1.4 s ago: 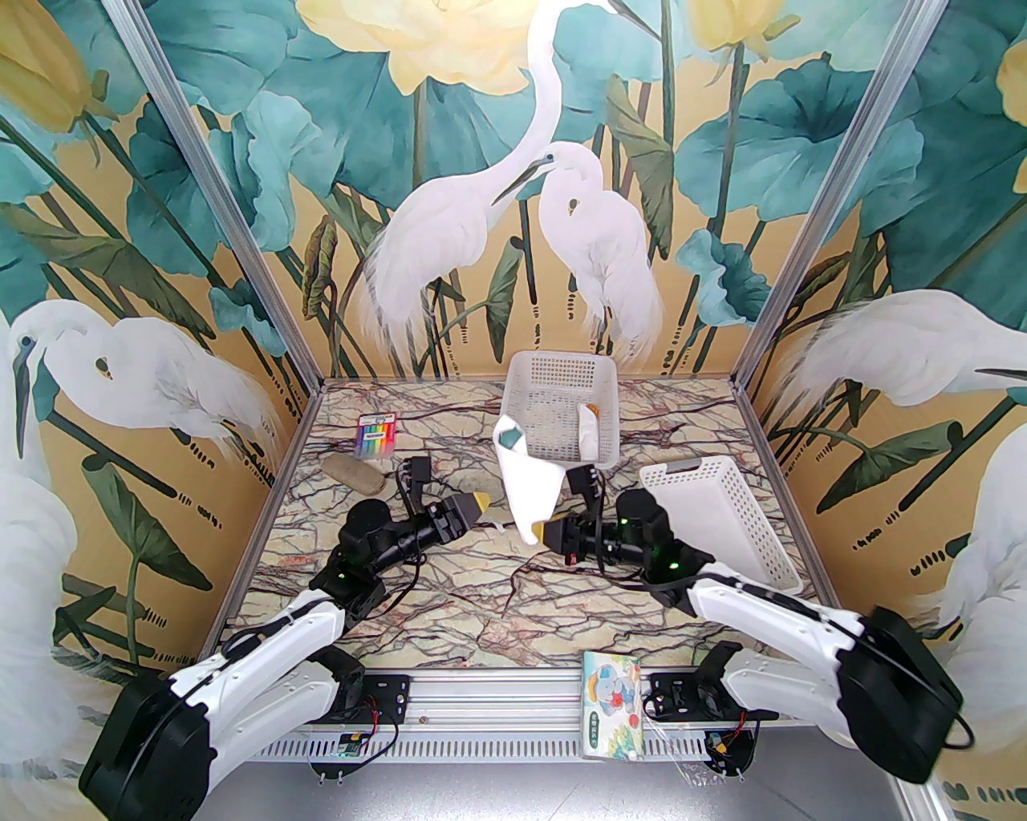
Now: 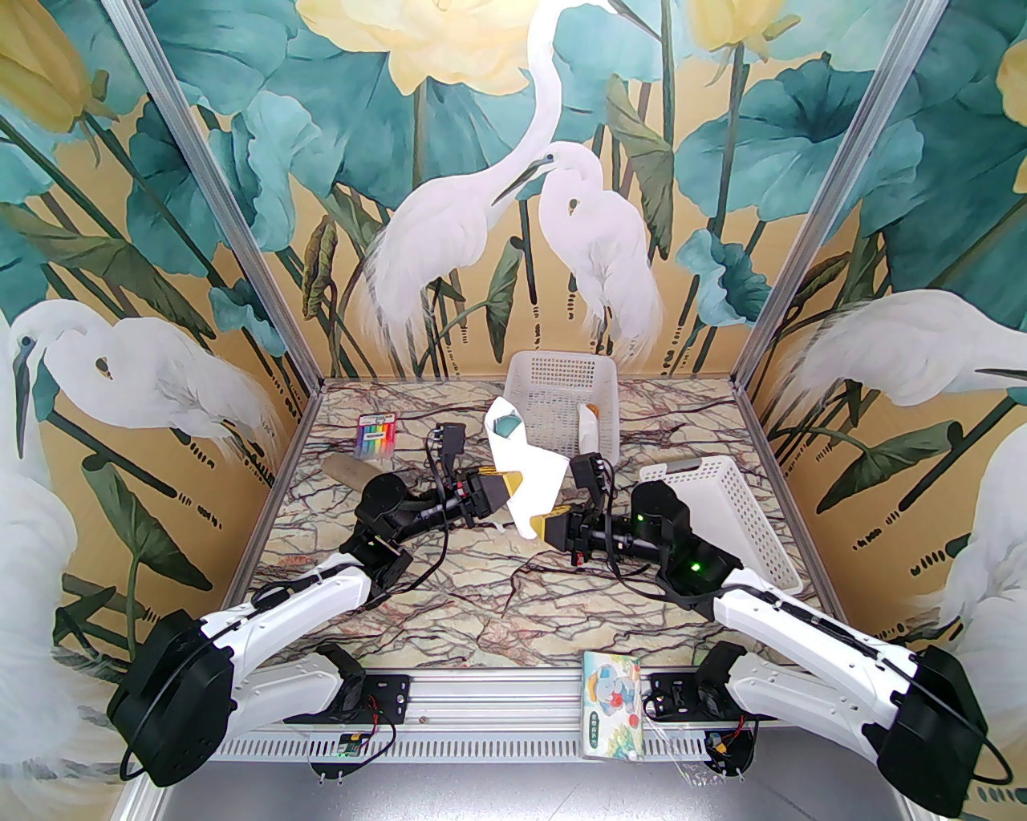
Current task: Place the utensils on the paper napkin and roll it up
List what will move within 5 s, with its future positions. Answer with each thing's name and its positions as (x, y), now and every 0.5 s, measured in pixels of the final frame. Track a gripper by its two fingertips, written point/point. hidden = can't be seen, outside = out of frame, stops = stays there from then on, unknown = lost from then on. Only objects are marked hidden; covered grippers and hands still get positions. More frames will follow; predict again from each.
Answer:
right gripper: (530, 523)/(534, 518) (538, 503)/(542, 499) (547, 484)/(550, 479) (553, 468)/(556, 463) (550, 464)/(553, 459) (535, 460)/(538, 453) (522, 460)/(525, 450) (555, 478)/(566, 451) (531, 511)/(546, 492) (534, 511)/(544, 499) (542, 513)/(550, 495)

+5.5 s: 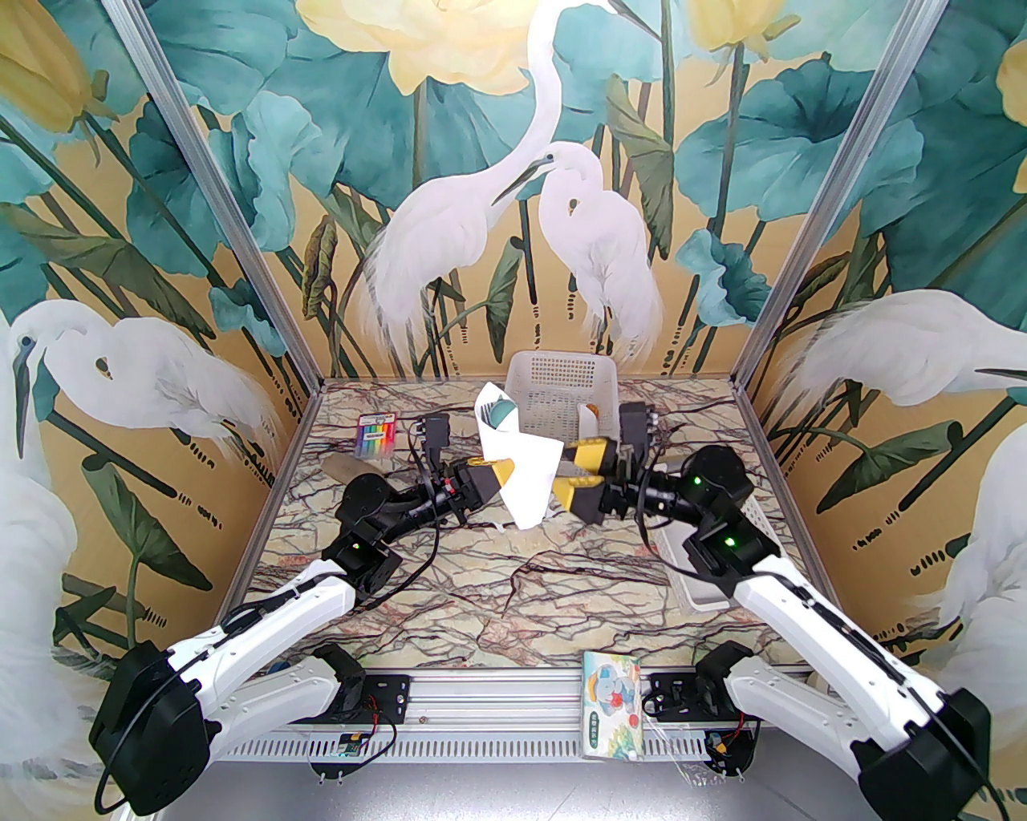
white napkin roll with teal utensils: (518, 457) (512, 454) (507, 447) (502, 442) (497, 437) (501, 445) (504, 453) (502, 455) stops
right gripper: (552, 484)/(563, 452) (549, 436)/(552, 433) (538, 428)/(541, 423) (522, 427)/(523, 421) (506, 427)/(506, 419) (530, 425)/(539, 414) (545, 434)/(560, 422) (531, 461)/(543, 449) (516, 488)/(526, 477) (510, 493)/(517, 485) (506, 492)/(511, 487)

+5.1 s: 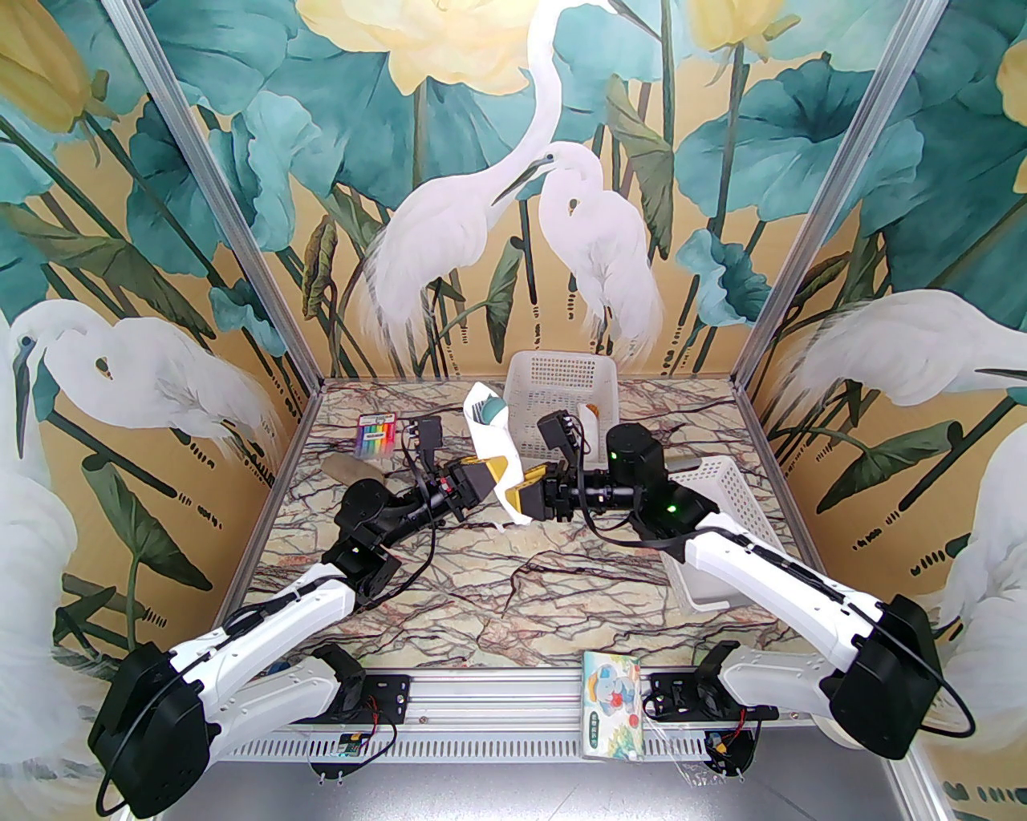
right gripper: (505, 492)/(510, 488) (502, 491)/(507, 486) (511, 488)/(516, 483) (506, 492)/(512, 486) (491, 500)/(497, 494) (497, 497)/(503, 492) (510, 498)/(516, 491) (520, 509)/(527, 494) (528, 518)/(536, 498) (527, 520)/(535, 503) (527, 522)/(535, 507)

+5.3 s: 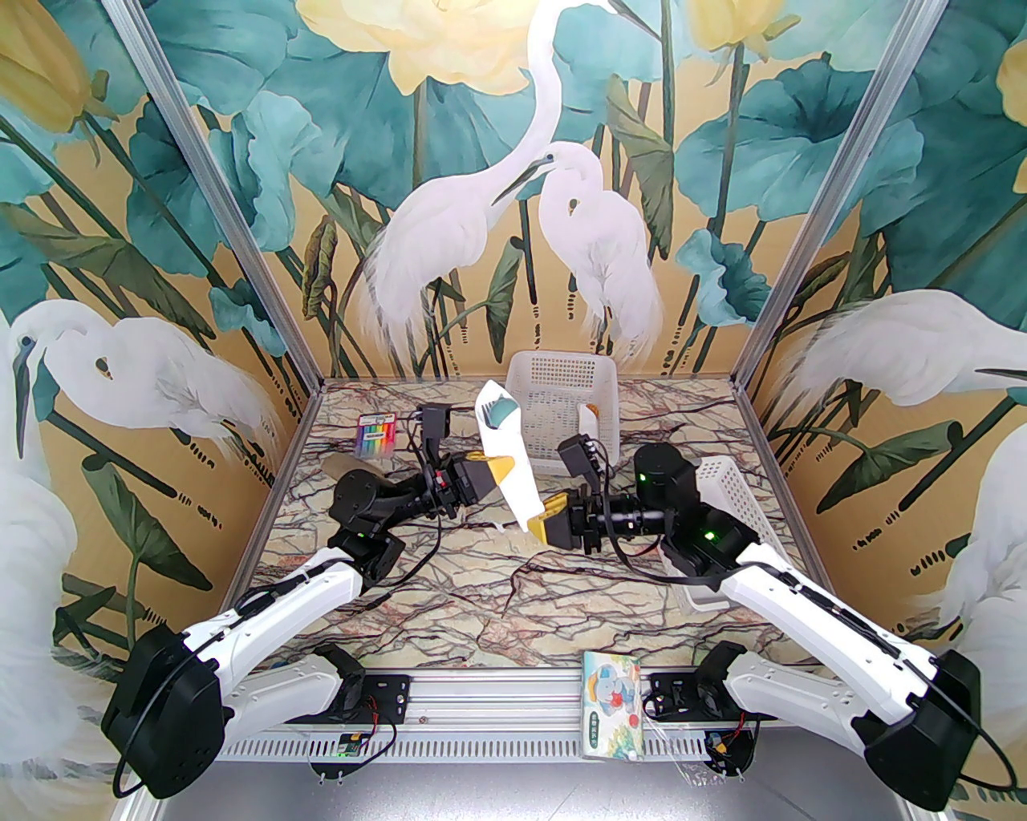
left gripper: (515, 460)/(510, 459) (509, 452)/(504, 451) (509, 451)/(504, 449) (515, 457)/(510, 455) (512, 453)/(507, 451) (509, 449)/(504, 448) (510, 451)/(505, 449) (505, 453)/(500, 450) (494, 460)/(488, 447) (507, 463)/(502, 460) (508, 465)/(504, 463)
right gripper: (526, 523)/(534, 510) (525, 511)/(533, 481) (502, 505)/(517, 486) (512, 510)/(523, 495) (515, 519)/(527, 503) (518, 519)/(530, 500) (512, 491)/(525, 473) (503, 487)/(511, 481) (505, 494)/(512, 489) (491, 495)/(497, 491) (503, 493)/(509, 488)

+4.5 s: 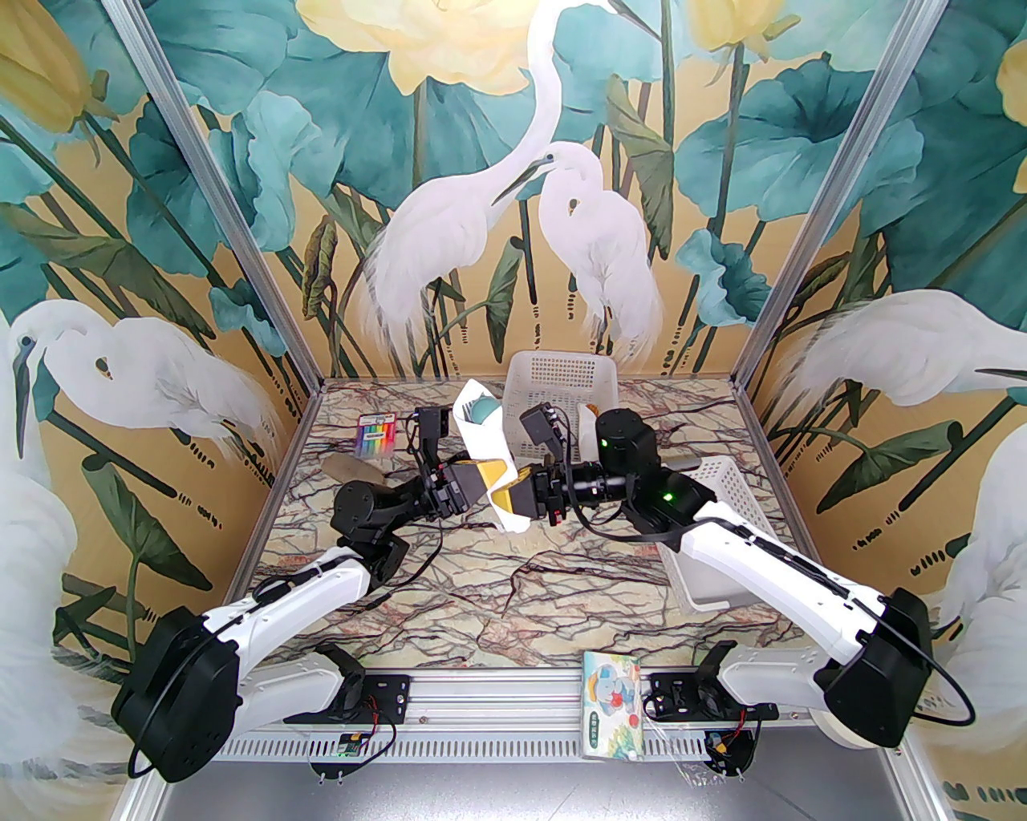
white napkin roll with teal utensils: (491, 455) (504, 454) (514, 450) (518, 450) (517, 433) (527, 403) (541, 394) (547, 388) (547, 388) (537, 402) (527, 431)
white perforated plastic basket: (558, 412) (558, 412) (558, 412) (558, 412) (558, 412) (558, 412) (558, 412) (558, 412) (560, 413) (549, 438) (533, 472)
white napkin roll with orange utensils: (589, 435) (589, 435) (589, 435) (589, 435) (589, 435) (589, 435) (589, 435) (589, 435) (589, 435) (582, 457) (570, 493)
left gripper: (507, 463)/(502, 460) (508, 465)/(504, 463) (511, 462)/(506, 461) (517, 463)/(512, 461) (516, 445)/(511, 445) (524, 412)/(520, 414) (538, 399)/(533, 402) (543, 392)/(539, 395) (544, 390)/(539, 393) (535, 404)/(530, 408) (525, 434)/(521, 437)
right gripper: (491, 495)/(497, 491) (503, 493)/(509, 488) (511, 488)/(517, 484) (517, 490)/(523, 485) (540, 492)/(557, 474) (571, 498)/(608, 473) (600, 483)/(618, 486) (613, 429)/(620, 439) (609, 422)/(617, 430) (599, 448)/(608, 456) (587, 489)/(596, 496)

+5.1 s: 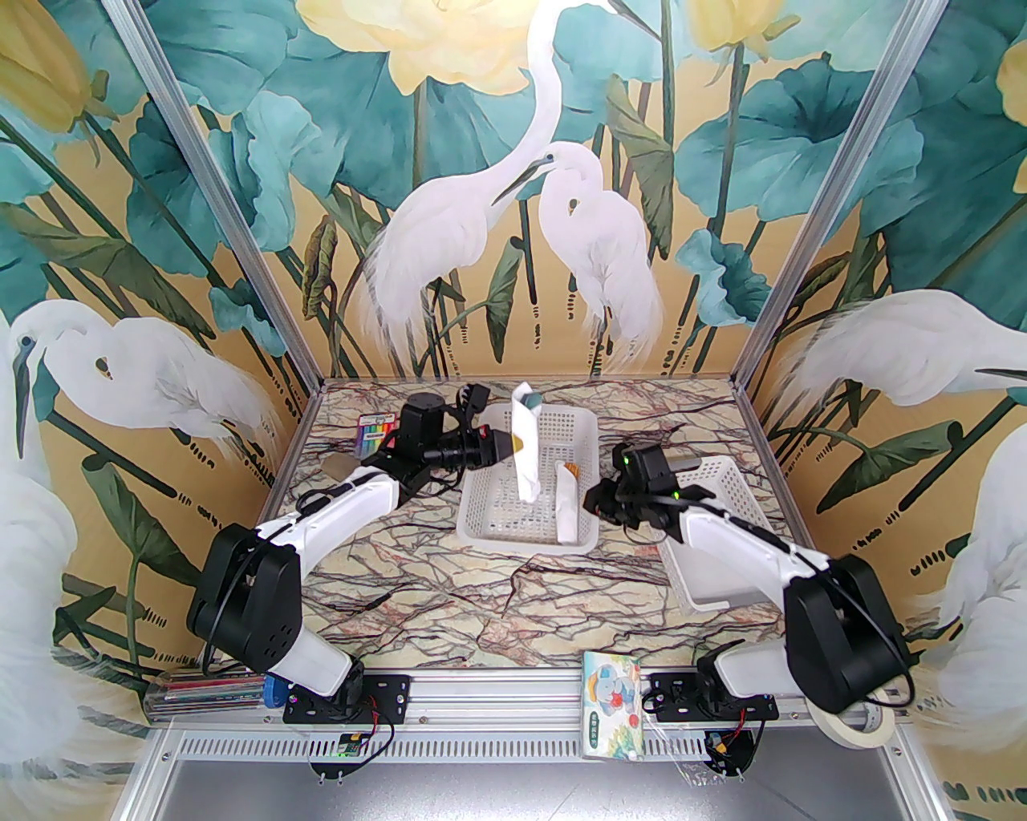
white napkin roll with teal utensils: (526, 441) (531, 474) (538, 493) (542, 499) stops
left gripper: (523, 443)/(520, 446) (528, 471)/(526, 474) (534, 487)/(533, 490) (540, 490)/(538, 493) (543, 492)/(541, 495) (546, 492)/(542, 499) (547, 493)/(536, 504) (547, 492)/(531, 506) (544, 488)/(528, 502) (523, 459)/(513, 475) (436, 473)/(429, 487)
right gripper: (584, 500)/(594, 507) (583, 506)/(596, 512) (595, 504)/(606, 510) (604, 501)/(612, 507) (605, 501)/(613, 508) (607, 502)/(615, 508) (607, 503)/(615, 509) (609, 503)/(617, 510) (627, 494)/(632, 504) (672, 479)/(669, 494) (683, 494)/(677, 510)

